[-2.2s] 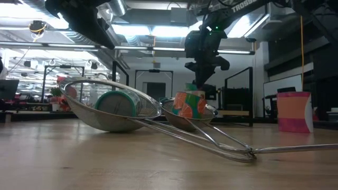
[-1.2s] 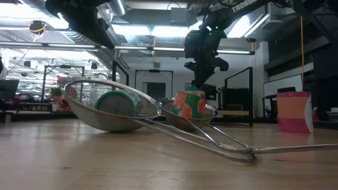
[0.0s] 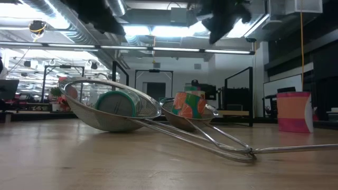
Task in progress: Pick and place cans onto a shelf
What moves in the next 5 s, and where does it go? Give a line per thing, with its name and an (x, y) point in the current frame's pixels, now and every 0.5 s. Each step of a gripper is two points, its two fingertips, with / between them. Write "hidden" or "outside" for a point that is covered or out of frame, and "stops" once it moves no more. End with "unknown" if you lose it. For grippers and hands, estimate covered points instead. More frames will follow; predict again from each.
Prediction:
white and green can: (118, 109) (118, 109) (118, 109) (118, 109) (118, 109) (114, 109) (108, 108) (108, 106) (112, 103) (115, 100) (122, 81)
robot's left gripper: (126, 33)/(124, 31) (139, 10)/(137, 3) (150, 28)/(147, 20) (137, 76)/(136, 71) (136, 84)/(136, 79) (128, 96)/(128, 92) (123, 92)/(121, 85) (122, 91)/(121, 86) (121, 87)/(121, 86) (124, 78)/(124, 78) (128, 61)/(128, 60)
robot's right gripper: (212, 43)/(211, 43) (242, 1)/(239, 3) (256, 11)/(252, 13) (260, 44)/(257, 46) (264, 58)/(261, 60) stops

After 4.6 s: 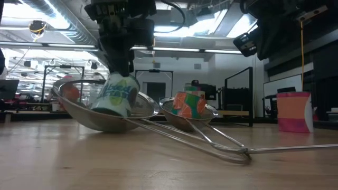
white and green can: (116, 99) (124, 77) (167, 30) (172, 15) (170, 51) (167, 86) (167, 94) (167, 96) stops
robot's left gripper: (125, 77)/(125, 77) (133, 51)/(133, 51) (161, 8)/(161, 8) outside (171, 32)/(171, 32) (170, 76)/(170, 76) (171, 84)/(171, 84) (171, 84)/(171, 84) (170, 87)/(171, 87) (171, 85)/(172, 85) (170, 67)/(171, 67)
robot's right gripper: (263, 58)/(260, 59) (263, 58)/(259, 59) (262, 57)/(259, 58) (270, 38)/(267, 40) (270, 26)/(267, 28) stops

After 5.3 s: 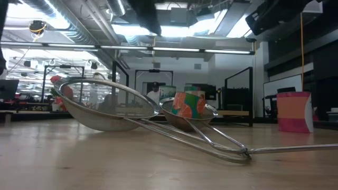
pink and white pineapple can: (295, 112) (295, 112) (295, 112) (295, 112) (292, 112) (292, 107) (292, 102) (299, 107) (305, 111) stops
robot's left gripper: (161, 34)/(161, 33) (144, 19)/(143, 16) (149, 28)/(148, 26) stops
robot's right gripper: (260, 23)/(255, 26) (274, 38)/(264, 43) (312, 72)/(299, 75) (313, 83)/(299, 86) (308, 97)/(298, 98) (291, 88)/(290, 89) (297, 86)/(298, 86) (299, 95)/(301, 95) (296, 95)/(300, 95) (303, 78)/(305, 80) (318, 74)/(312, 77)

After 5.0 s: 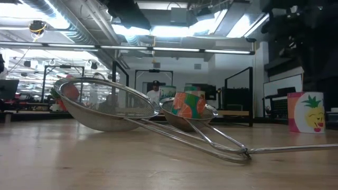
pink and white pineapple can: (306, 112) (306, 112) (307, 112) (309, 112) (305, 108) (280, 84) (243, 47) (217, 33) (212, 59) (212, 83) (213, 92)
robot's left gripper: (150, 27)/(148, 25) (150, 27)/(148, 25) (150, 27)/(149, 25) (150, 27)/(149, 25) (133, 18)/(130, 15) (111, 36)/(108, 34) (111, 41)/(108, 38) stops
robot's right gripper: (318, 74)/(312, 77) (323, 84)/(315, 86) (326, 92)/(318, 93) (321, 98)/(317, 98) (321, 98)/(321, 98) (300, 80)/(300, 81) (245, 21)/(245, 21) (219, 16)/(219, 16) (212, 49)/(212, 49) (213, 77)/(213, 77) (214, 81)/(214, 81)

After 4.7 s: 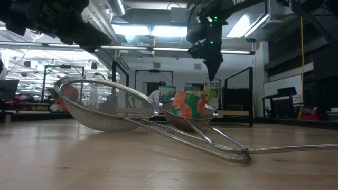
pink and white pineapple can: (212, 90) (214, 93) (215, 97) stops
robot's right gripper: (212, 81)/(212, 81) (216, 85)/(216, 85) (216, 90)/(216, 90) (216, 90)/(216, 90) (214, 89)/(215, 90) (213, 79)/(214, 80) (198, 63)/(198, 65) (199, 61)/(197, 64) (216, 89)/(211, 91) (203, 90)/(198, 92) (204, 94)/(199, 95)

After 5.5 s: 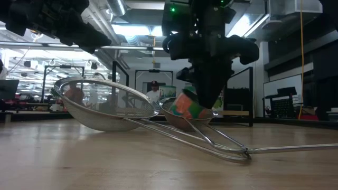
orange and green grapefruit can: (189, 108) (189, 108) (188, 109) (188, 109) (188, 109) (188, 108) (190, 105) (215, 91) (249, 72) (288, 99) (294, 105)
robot's right gripper: (209, 109)/(204, 109) (206, 110)/(203, 110) (205, 110)/(205, 110) (226, 102)/(224, 103) (218, 101)/(214, 102) (203, 101)/(199, 101) (199, 101)/(199, 101) (213, 64)/(213, 65) (258, 65)/(258, 65) (294, 85)/(294, 86) (296, 93)/(298, 94)

